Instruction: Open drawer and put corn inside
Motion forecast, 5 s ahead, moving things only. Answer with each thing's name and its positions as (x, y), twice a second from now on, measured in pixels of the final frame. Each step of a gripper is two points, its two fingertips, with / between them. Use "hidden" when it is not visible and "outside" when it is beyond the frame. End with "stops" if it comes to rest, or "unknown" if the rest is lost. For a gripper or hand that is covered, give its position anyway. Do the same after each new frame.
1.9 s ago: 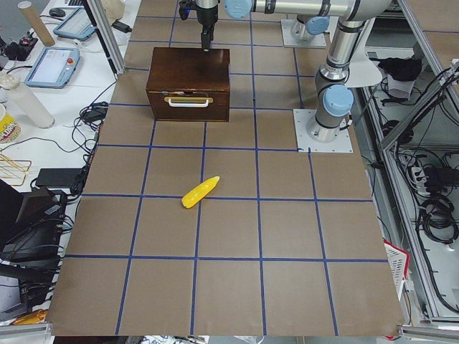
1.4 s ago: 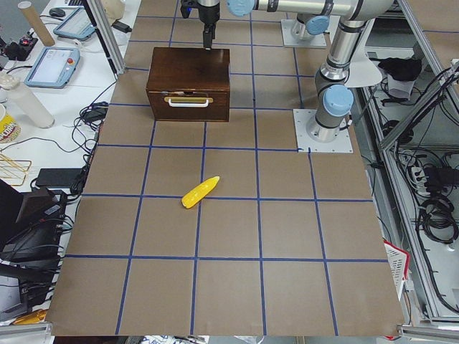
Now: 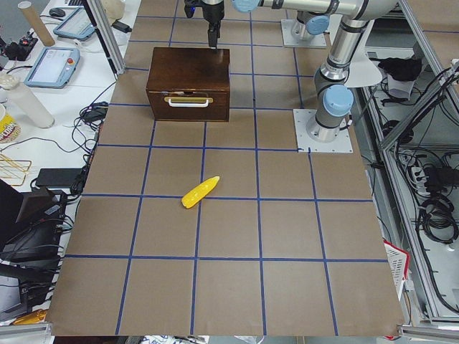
robot's left gripper: (214, 54)/(217, 39) (209, 69)/(209, 53) (205, 97)/(205, 79) (194, 117)/(194, 96) (187, 120)/(189, 100) (185, 120)/(189, 100) (185, 120)/(189, 101) (184, 123)/(188, 104) stops

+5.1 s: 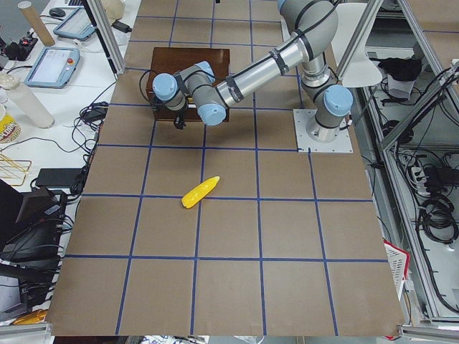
wooden drawer with white handle: (189, 102) (189, 103) (189, 104) (189, 105) (189, 105) (189, 106) (189, 107) (189, 109) stops
robot's left gripper: (184, 125)/(188, 106) (182, 126)/(186, 107) (181, 126)/(185, 107) (181, 127)/(185, 108) (181, 128)/(185, 109) (180, 129)/(185, 110) (181, 131)/(186, 112) (181, 133)/(186, 114) (181, 136)/(186, 117) (182, 140)/(187, 121) (181, 142)/(187, 123)

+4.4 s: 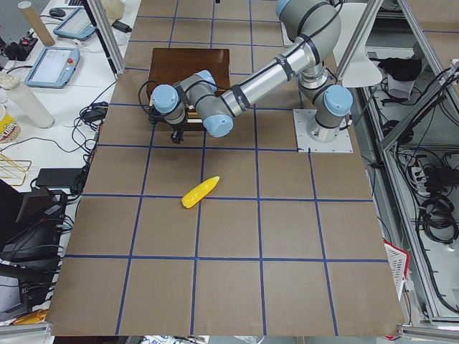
yellow corn cob: (199, 192) (199, 192) (199, 192) (199, 192) (199, 192) (199, 192) (199, 192) (199, 192) (198, 186) (192, 170) (187, 154)
robot's left gripper: (181, 139)/(186, 120) (182, 142)/(187, 123) (180, 142)/(187, 123) (181, 147)/(187, 128) (189, 166)/(192, 145) (201, 182)/(195, 162) (200, 193)/(190, 176) (201, 200)/(191, 183) (202, 203)/(195, 192) (197, 193)/(193, 185) (184, 165)/(182, 157)

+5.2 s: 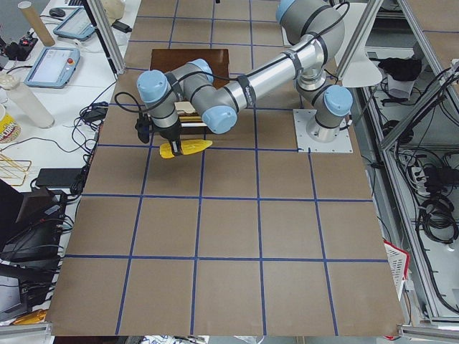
yellow corn cob: (185, 148) (181, 121) (177, 96) (181, 98) (185, 99) (187, 103) (186, 104) (184, 106) stops
robot's left gripper: (180, 153)/(179, 147) (171, 123)/(171, 117) (171, 102)/(172, 96) (177, 103)/(178, 97) (181, 105)/(181, 99) (183, 108)/(183, 102) (181, 113)/(183, 100) (180, 113)/(181, 95) (179, 102)/(182, 84) (184, 79)/(187, 63) (196, 66)/(200, 51)

